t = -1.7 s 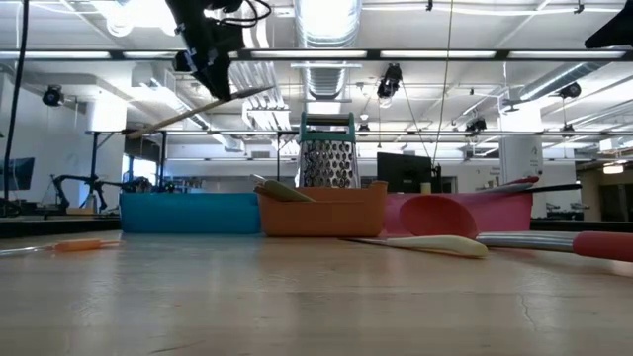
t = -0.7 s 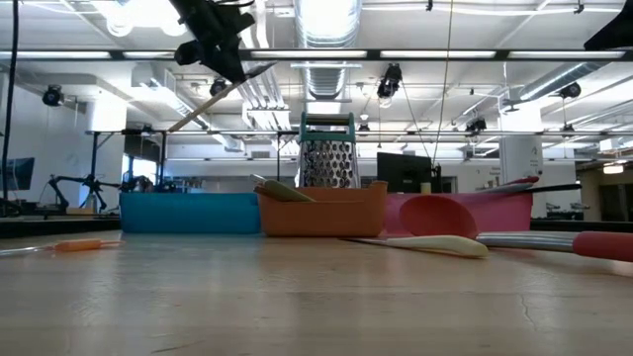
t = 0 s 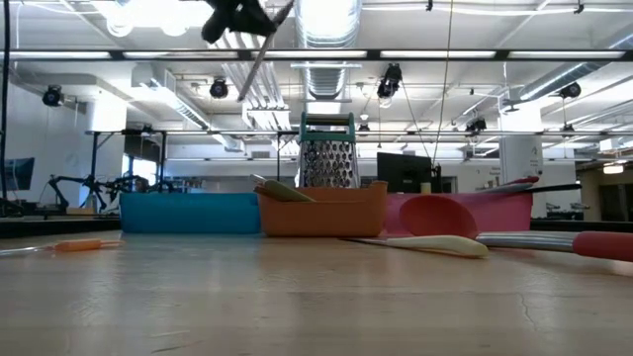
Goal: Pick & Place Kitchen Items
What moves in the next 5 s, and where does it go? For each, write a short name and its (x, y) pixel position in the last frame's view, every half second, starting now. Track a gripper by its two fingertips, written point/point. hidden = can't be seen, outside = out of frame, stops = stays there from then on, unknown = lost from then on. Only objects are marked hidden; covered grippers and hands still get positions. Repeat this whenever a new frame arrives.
dark spatula with wooden handle: (268, 44) (314, 12) hidden hidden hidden hidden hidden hidden hidden hidden (401, 13)
robot's left gripper: (269, 32)/(272, 28) outside outside outside outside outside outside outside outside outside outside
robot's right gripper: outside outside outside outside outside outside outside outside outside outside (455, 36)/(453, 39)

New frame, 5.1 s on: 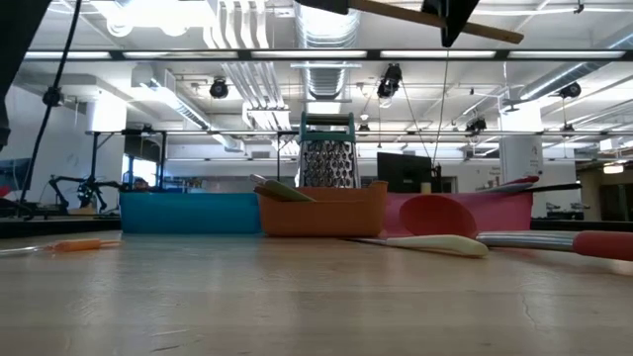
dark spatula with wooden handle: (401, 13) (381, 13) (362, 13) (354, 15) (347, 20) (318, 32) (282, 67) (247, 112) (223, 158) (216, 190) hidden
robot's left gripper: outside (343, 13)/outside (335, 42)/(333, 24) (335, 38)/(334, 31) (332, 37)/(331, 32) (300, 53)/(301, 50) (282, 72)/(283, 70) (238, 121)/(239, 120) (216, 166)/(218, 166) (215, 190)/(216, 190) (200, 211)/(202, 211)
robot's right gripper: (452, 41)/(450, 44) (424, 41)/(423, 44) (409, 26)/(408, 30) (405, 24)/(404, 27) (405, 11)/(404, 19) outside/(453, 9) outside/(506, 12) (498, 23)/(510, 36) (489, 26)/(504, 39) (480, 32)/(497, 45) (480, 32)/(498, 44)

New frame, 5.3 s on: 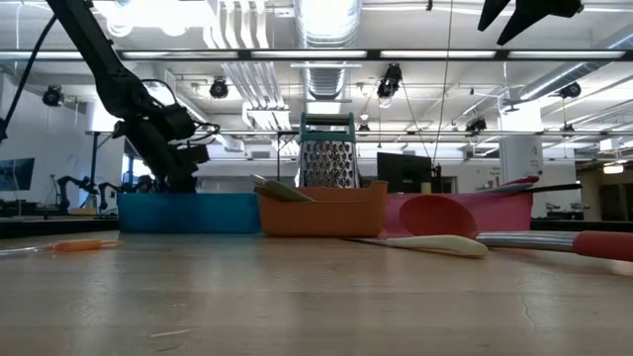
red ladle with steel shaft: (516, 234) (516, 234) (516, 234) (516, 234) (516, 234) (516, 235) (515, 226) (521, 178) (526, 130) (525, 113) (500, 128)
robot's left gripper: (199, 211)/(201, 211) (201, 183)/(209, 180) (226, 88)/(234, 80) outside outside outside outside outside outside outside outside
robot's right gripper: (481, 32)/(498, 44) (481, 32)/(498, 44) (463, 28)/(480, 42) (447, 54)/(463, 68) (474, 109)/(503, 117) (486, 194)/(520, 194) (501, 258)/(539, 263) (530, 264)/(538, 264) (471, 131)/(475, 132) (488, 113)/(489, 113) (481, 134)/(481, 134)

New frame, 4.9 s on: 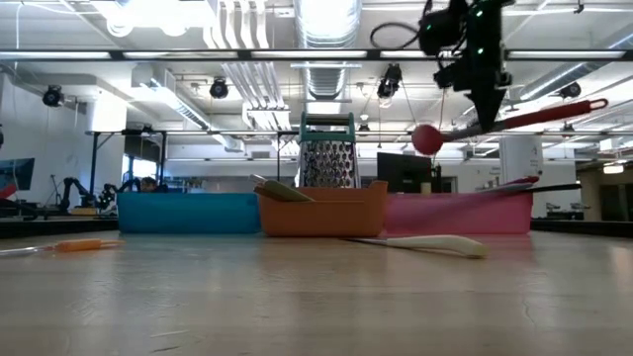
red ladle with steel shaft: (505, 124) (478, 144) (468, 162) (463, 176) (465, 183) (473, 187) stops
knife with cream handle: (423, 244) (423, 244) (423, 244) (423, 244) (423, 244) (423, 244) (423, 244) (423, 244) (423, 244) (421, 244) (414, 206)
robot's left gripper: outside outside outside outside outside outside outside outside stops
robot's right gripper: (485, 130)/(486, 130) (467, 150)/(467, 149) (457, 166)/(457, 166) (456, 187)/(456, 186) (453, 168)/(456, 165) (437, 112)/(447, 116) (407, 49)/(420, 60) (433, 101)/(447, 105) (454, 188)/(462, 186) (430, 215)/(444, 214) (446, 268)/(466, 267)

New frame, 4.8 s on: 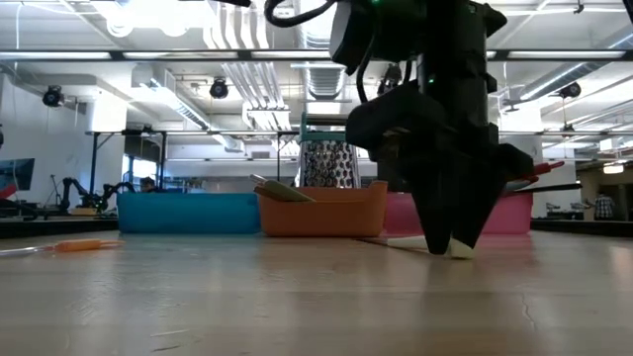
knife with cream handle: (419, 244) (405, 148) (391, 51) hidden hidden hidden hidden hidden hidden (295, 32) (280, 86)
robot's left gripper: (248, 0)/outside outside (248, 1)/outside outside outside outside outside outside outside (314, 14)/(314, 6) (260, 100)/(261, 96)
robot's right gripper: (439, 257)/(460, 258) (451, 270)/(459, 270) (439, 107)/(446, 114) outside outside outside outside outside outside outside outside/(475, 16)

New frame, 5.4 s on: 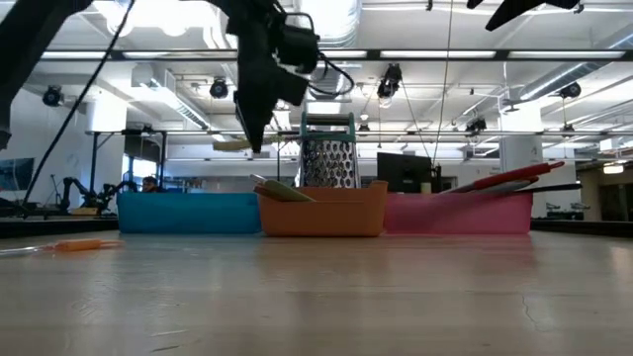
knife with cream handle: (265, 140) (287, 166) (288, 192) (298, 195) stops
orange spatula with clear handle: (59, 247) (59, 247) (59, 247) (59, 247) (59, 247) (59, 247) (59, 247) (59, 247) (59, 242) (56, 234) (54, 232)
robot's left gripper: (254, 147)/(255, 145) (270, 173)/(271, 172) (269, 186)/(269, 183) (260, 134)/(264, 128) (203, 50)/(208, 41) (120, 80)/(124, 68) (103, 150)/(104, 141) (84, 195)/(83, 192) (93, 239)/(87, 241) (89, 247)/(77, 255) (60, 259)/(59, 260)
robot's right gripper: (470, 9)/(487, 28) (477, 22)/(493, 38) (478, 24)/(493, 38) (477, 24)/(493, 38) (475, 24)/(487, 36) (475, 26)/(485, 35) (475, 26)/(485, 35) (475, 26)/(484, 35) (476, 26)/(484, 34) stops

